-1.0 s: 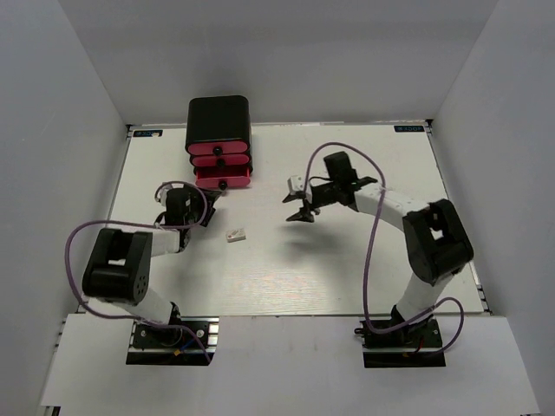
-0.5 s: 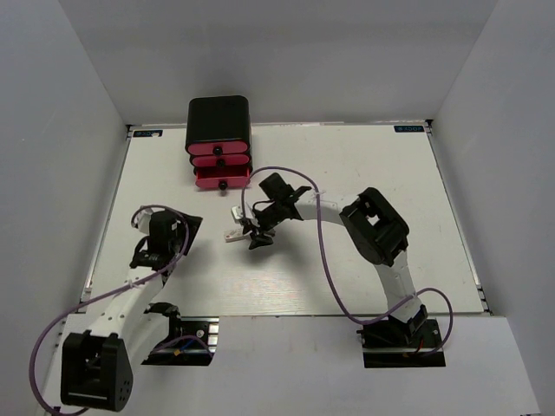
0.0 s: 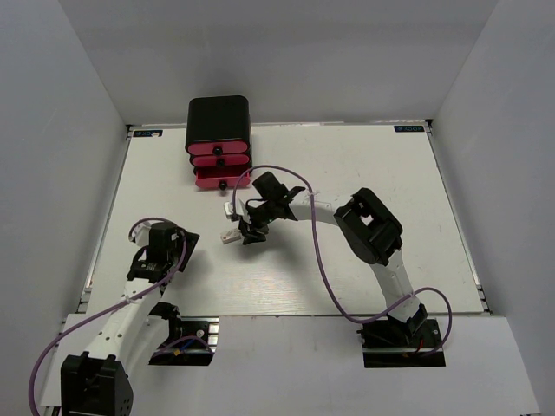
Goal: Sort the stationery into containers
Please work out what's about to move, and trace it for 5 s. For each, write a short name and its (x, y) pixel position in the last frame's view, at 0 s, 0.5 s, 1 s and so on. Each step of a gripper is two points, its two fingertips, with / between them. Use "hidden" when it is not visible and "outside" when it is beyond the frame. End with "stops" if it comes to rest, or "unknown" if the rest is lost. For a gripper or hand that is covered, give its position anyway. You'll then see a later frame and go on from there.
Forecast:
robot's left gripper: (188, 253)/(196, 236) (187, 255)/(196, 238) (188, 255)/(196, 237) (192, 251)/(201, 234) (193, 251)/(202, 233) (201, 243)/(205, 235) (220, 215)/(220, 215) (225, 197)/(227, 190) (226, 195)/(228, 184) (225, 189)/(228, 177) (225, 189)/(228, 176)
robot's right gripper: (243, 244)/(239, 229) (234, 241)/(231, 227) (234, 236)/(232, 229) (239, 177)/(241, 169) (237, 173)/(238, 165) (237, 174)/(239, 163) (248, 163)/(248, 163) (278, 190)/(278, 190) (283, 189)/(283, 189) (287, 191)/(287, 191) (289, 192)/(289, 192)

